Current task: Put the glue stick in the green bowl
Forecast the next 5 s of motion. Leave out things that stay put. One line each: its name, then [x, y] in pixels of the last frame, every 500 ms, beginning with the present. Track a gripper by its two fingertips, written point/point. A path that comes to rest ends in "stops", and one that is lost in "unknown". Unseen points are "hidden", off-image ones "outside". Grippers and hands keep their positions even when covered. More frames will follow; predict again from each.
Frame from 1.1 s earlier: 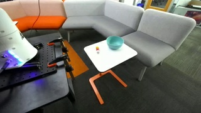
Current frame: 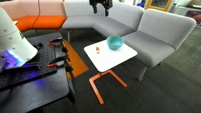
glue stick: [98, 49] [98, 49] [98, 49] [98, 49] [98, 49] [98, 49] [98, 49] [98, 48] [98, 43] [104, 37] [111, 35]
gripper: [107, 16]/[96, 14] [101, 31]/[91, 29] [99, 40]/[89, 38] [98, 41]/[89, 40] [101, 40]/[91, 41] [100, 43]/[91, 44] [100, 46]/[94, 47] [99, 47]/[96, 48] [99, 40]/[96, 40] [106, 36]/[103, 36] [113, 32]/[110, 33]

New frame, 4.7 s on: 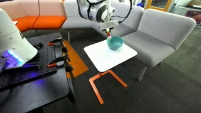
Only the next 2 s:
glue stick: [109, 34] [113, 37] [114, 42] stops
gripper: [110, 32]/[107, 33] [114, 35]/[111, 36] [115, 41]/[112, 42] [119, 40]/[112, 42] [120, 34]/[111, 36]

